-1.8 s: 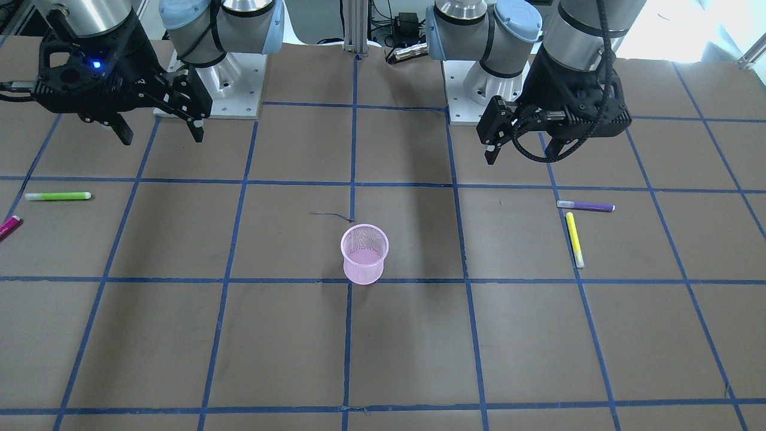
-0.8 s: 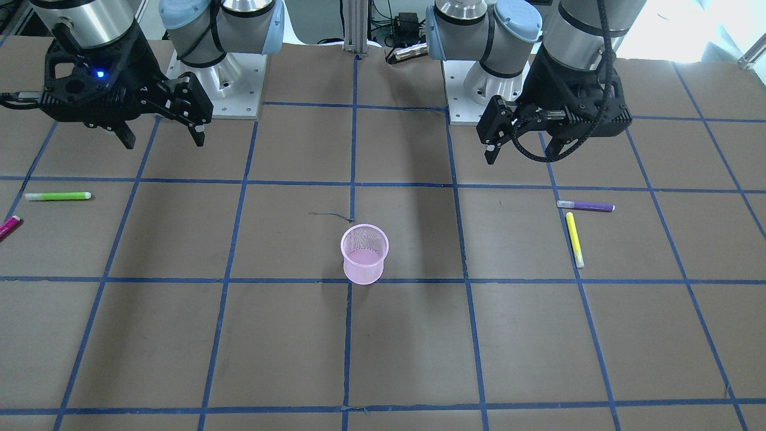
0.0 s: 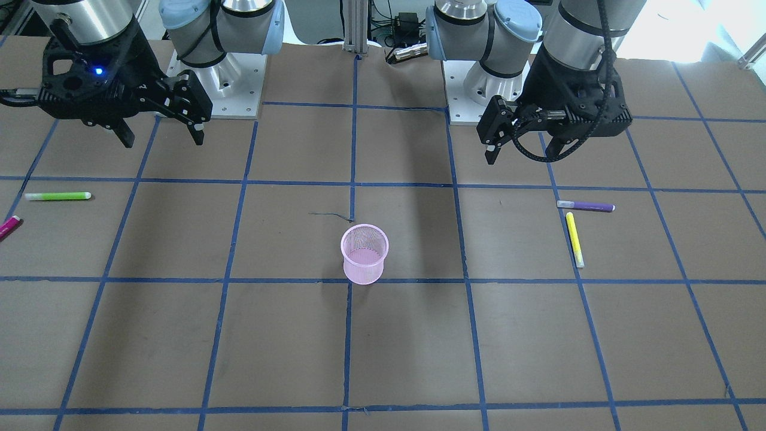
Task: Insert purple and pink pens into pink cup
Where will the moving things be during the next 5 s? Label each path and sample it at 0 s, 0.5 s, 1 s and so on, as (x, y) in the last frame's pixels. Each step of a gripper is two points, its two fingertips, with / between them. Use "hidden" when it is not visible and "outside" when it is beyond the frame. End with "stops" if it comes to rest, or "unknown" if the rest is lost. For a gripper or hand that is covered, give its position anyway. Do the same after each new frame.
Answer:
pink pen: (4, 232) (4, 232) (4, 232) (4, 232) (4, 232) (4, 232) (4, 232) (4, 232) hidden hidden (51, 231)
robot's left gripper: (544, 159)/(489, 162) (543, 159)/(489, 162) (551, 160)/(496, 161) (600, 170)/(546, 166) (662, 181)/(612, 164) (672, 191)/(637, 159) (653, 204)/(633, 167) (630, 215)/(620, 179) (621, 216)/(612, 183) (618, 217)/(610, 185) (614, 222)/(607, 190)
robot's right gripper: (198, 141)/(135, 142) (197, 141)/(133, 143) (183, 147)/(120, 146) (124, 172)/(69, 164) (83, 208)/(38, 193) (35, 217)/outside (21, 219)/outside (25, 224)/outside (16, 222)/(7, 219) (5, 217)/outside (77, 205)/(69, 203)

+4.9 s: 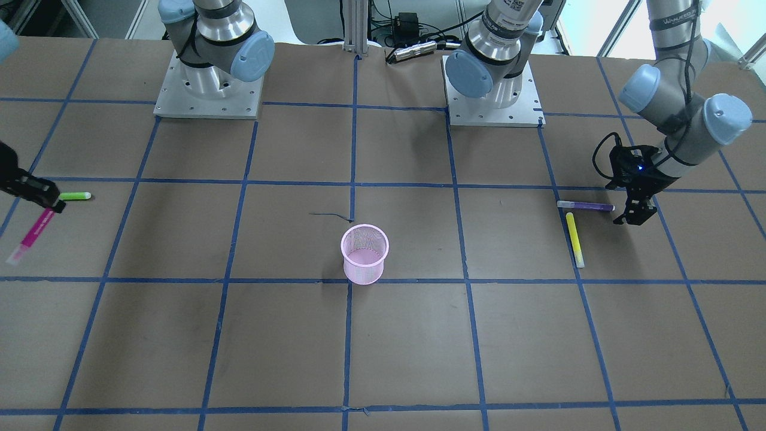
pink pen: (33, 232) (148, 222) (263, 211) (350, 207) (363, 218) (375, 229) (375, 229) (370, 249) stops
purple pen: (586, 206) (586, 207) (586, 208) (593, 207) (616, 200) (637, 194) (627, 199) (581, 210) (523, 211) (463, 211) (403, 212)
robot's left gripper: (614, 221)/(607, 189) (612, 224)/(605, 194) (606, 216)/(603, 207) (608, 213)/(607, 210) (630, 207)/(629, 203) (655, 194)/(653, 190) (649, 195)/(647, 191) (608, 201)/(605, 197) (544, 205)/(541, 201) (477, 204)/(473, 200) (432, 196)/(429, 192)
robot's right gripper: (59, 207)/(51, 205) (200, 196)/(193, 192) (325, 171)/(320, 167) (384, 195)/(380, 189) (397, 216)/(394, 210) (395, 213)/(392, 207) (394, 214)/(391, 208) (393, 223)/(386, 206) (345, 260)/(334, 233) (251, 268)/(226, 242) (181, 240)/(139, 218)

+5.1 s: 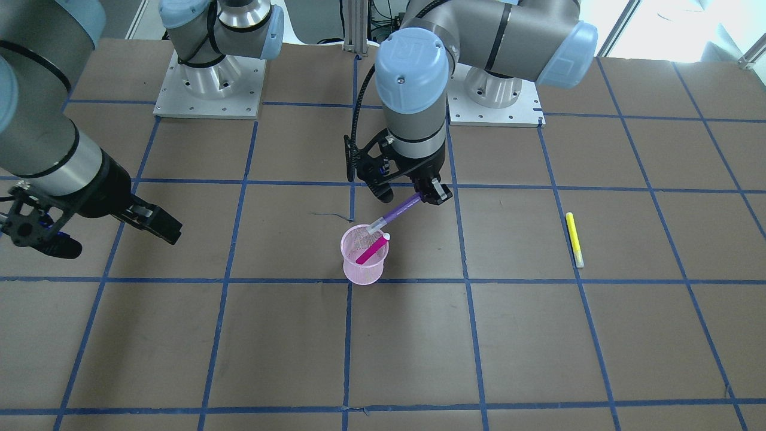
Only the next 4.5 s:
purple pen: (396, 212) (390, 217) (383, 222) (377, 227) (372, 236) (367, 244) stops
robot's left gripper: (428, 196)/(425, 192) (416, 201)/(414, 197) (406, 206)/(404, 202) (411, 209)/(409, 206) (414, 218)/(406, 200) (415, 220)/(404, 197) (460, 195)/(442, 173) (542, 152)/(511, 136) (557, 149)/(519, 145) (553, 161)/(503, 159)
robot's right gripper: (175, 238)/(130, 217) (151, 228)/(95, 212) (172, 211)/(114, 200) (169, 197)/(107, 188) (179, 192)/(117, 186) (182, 188)/(119, 183) (184, 186)/(120, 182) (186, 186)/(123, 182) (195, 177)/(130, 177) (192, 171)/(125, 172)

